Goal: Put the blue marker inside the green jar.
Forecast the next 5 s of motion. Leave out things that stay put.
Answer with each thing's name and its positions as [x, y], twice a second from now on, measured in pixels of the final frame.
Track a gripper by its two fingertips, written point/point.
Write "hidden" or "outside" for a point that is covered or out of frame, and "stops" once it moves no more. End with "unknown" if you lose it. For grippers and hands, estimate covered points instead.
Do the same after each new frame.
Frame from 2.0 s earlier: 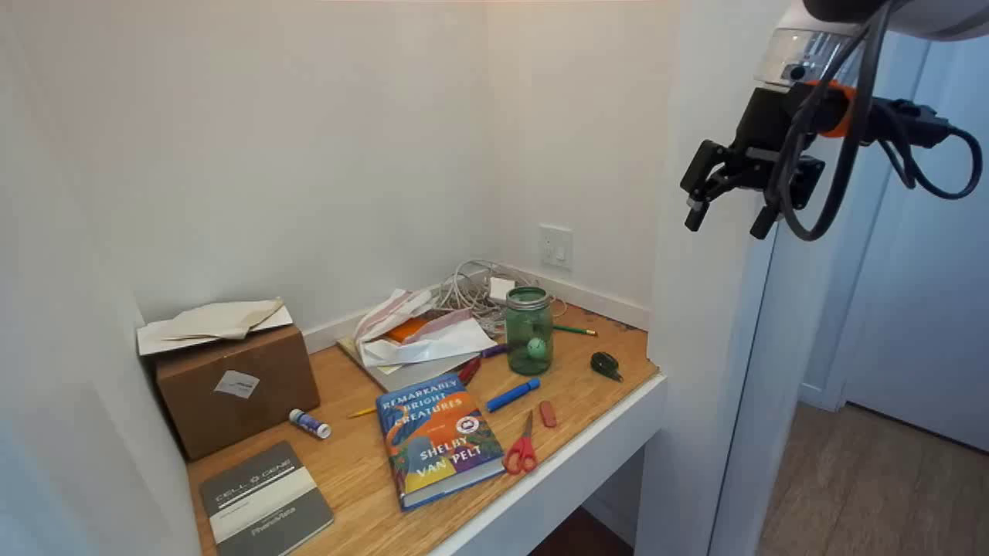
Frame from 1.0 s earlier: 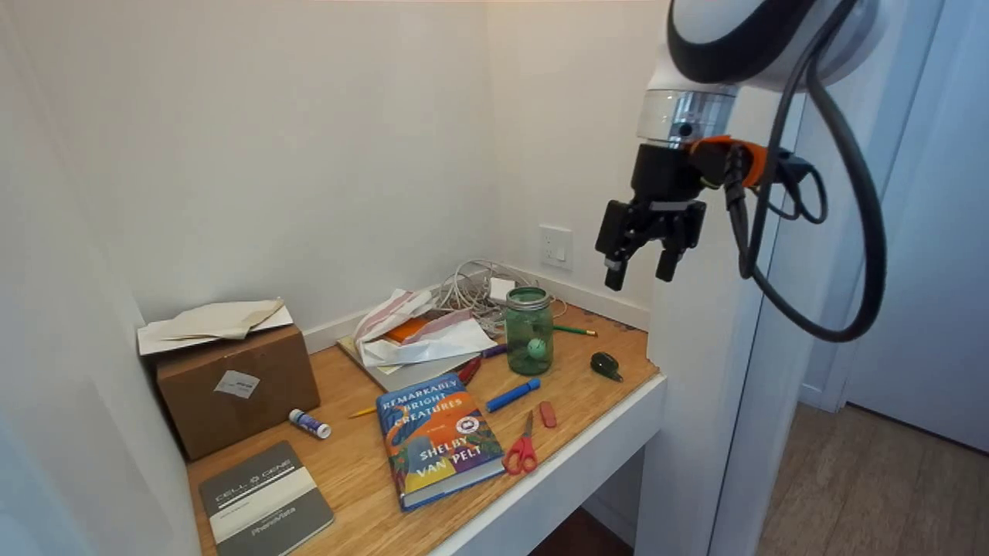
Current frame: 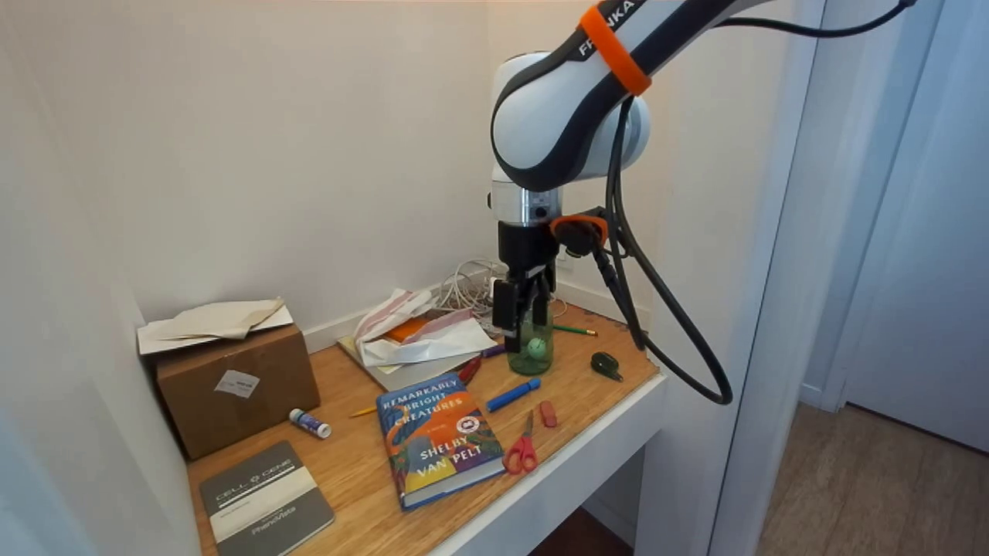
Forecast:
blue marker: [513, 395] [513, 395] [513, 395] [513, 395] [513, 395] [513, 395] [513, 395] [513, 395] [515, 395] [516, 391] [511, 369]
gripper: [539, 324]/[514, 349] [515, 323]/[498, 351] [486, 345]/[488, 377] [483, 346]/[489, 379] [493, 368]/[513, 398] [485, 369]/[509, 397] [486, 381]/[512, 406] [484, 382]/[510, 405] [490, 394]/[503, 406] [496, 395]/[502, 400] [493, 375]/[497, 380]

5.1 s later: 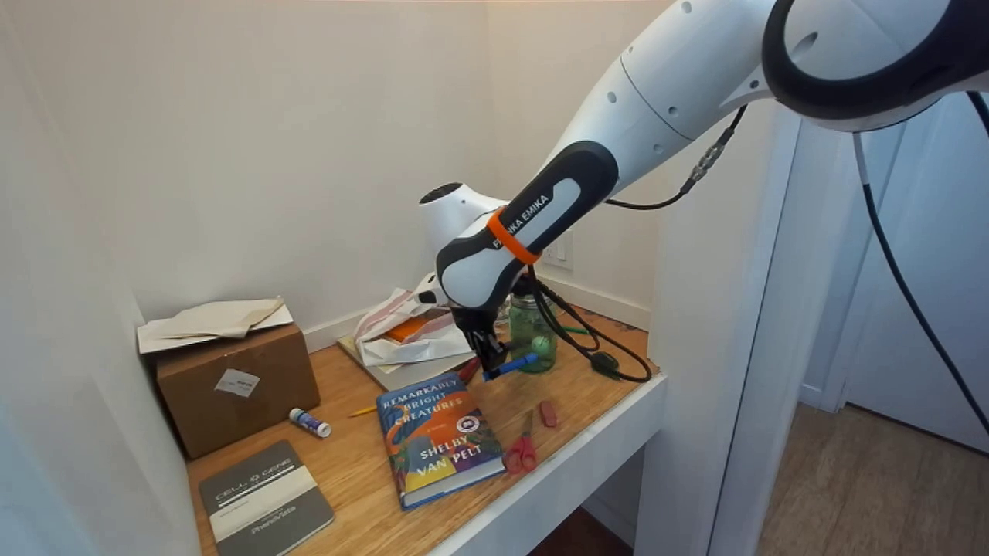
blue marker: [510, 366] [494, 344] [490, 324] [491, 309] [497, 296] [502, 283] [508, 264] [529, 263] [526, 280] [533, 323] [535, 332]
gripper: [490, 370]/[495, 375] [473, 343]/[476, 348] [465, 319]/[467, 325] [472, 289]/[471, 296] [478, 272]/[476, 279] [485, 269]/[483, 275] [497, 248]/[493, 254] [519, 244]/[514, 249] [516, 261]/[511, 266] [520, 269]/[509, 279] [527, 252]/[503, 275]

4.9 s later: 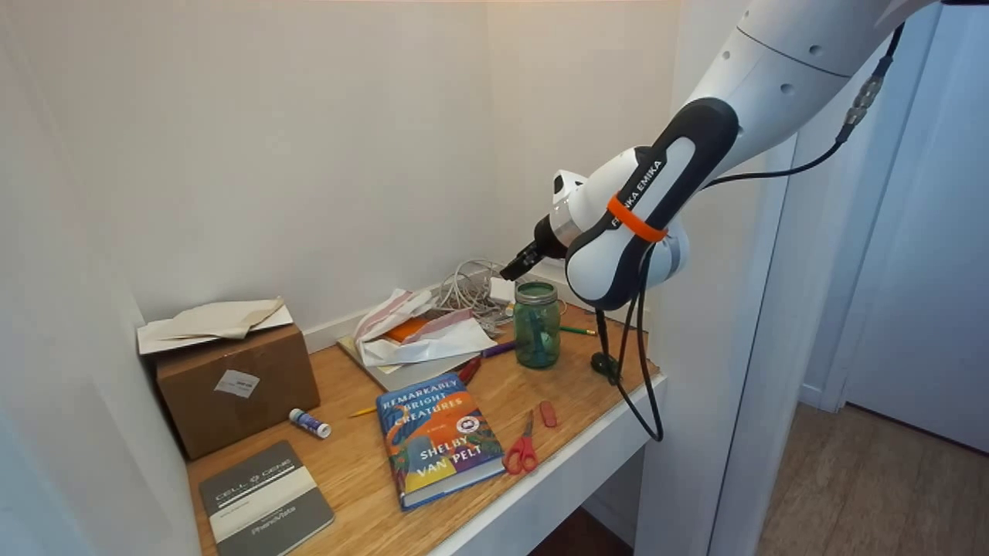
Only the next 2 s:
gripper: [526, 254]/[503, 275] [533, 241]/[510, 265] [548, 231]/[527, 255] [555, 235]/[533, 258] [566, 231]/[540, 256]

